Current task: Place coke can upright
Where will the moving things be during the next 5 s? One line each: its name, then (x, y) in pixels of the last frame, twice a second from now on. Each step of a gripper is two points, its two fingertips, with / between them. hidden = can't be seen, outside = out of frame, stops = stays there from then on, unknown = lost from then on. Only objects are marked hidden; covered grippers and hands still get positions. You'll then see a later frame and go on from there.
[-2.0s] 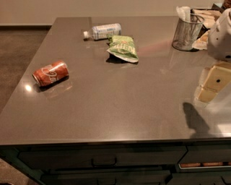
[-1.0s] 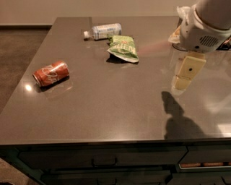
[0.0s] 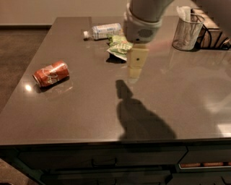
red coke can: (51, 74) (51, 74) (51, 74) (51, 74) (51, 74) (51, 74) (51, 74) (51, 74) (51, 74) (49, 68) (48, 60)
robot gripper: (132, 81)/(131, 69) (109, 84)/(107, 71) (89, 87)/(87, 73) (70, 91)/(68, 76) (55, 94)/(53, 77) (51, 91)/(49, 74) (54, 91)/(49, 73) (56, 90)/(50, 72) (53, 85)/(49, 72) (49, 77)/(46, 65) (47, 69)/(45, 57)

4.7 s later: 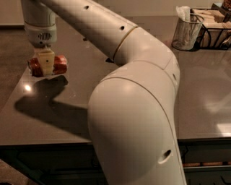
red coke can: (48, 66) (48, 57) (56, 51) (68, 47) (75, 46) (77, 47) (77, 49) (76, 51) (76, 55) (76, 58) (77, 60)
robot gripper: (48, 74)/(45, 63) (46, 66)/(45, 54) (52, 59)/(52, 47) (61, 52)/(63, 41) (69, 50)/(71, 40) (69, 50)/(72, 40) (68, 51)/(71, 41) (67, 54)/(71, 43) (67, 58)/(71, 47) (68, 61)/(72, 50) (69, 64)/(73, 52)

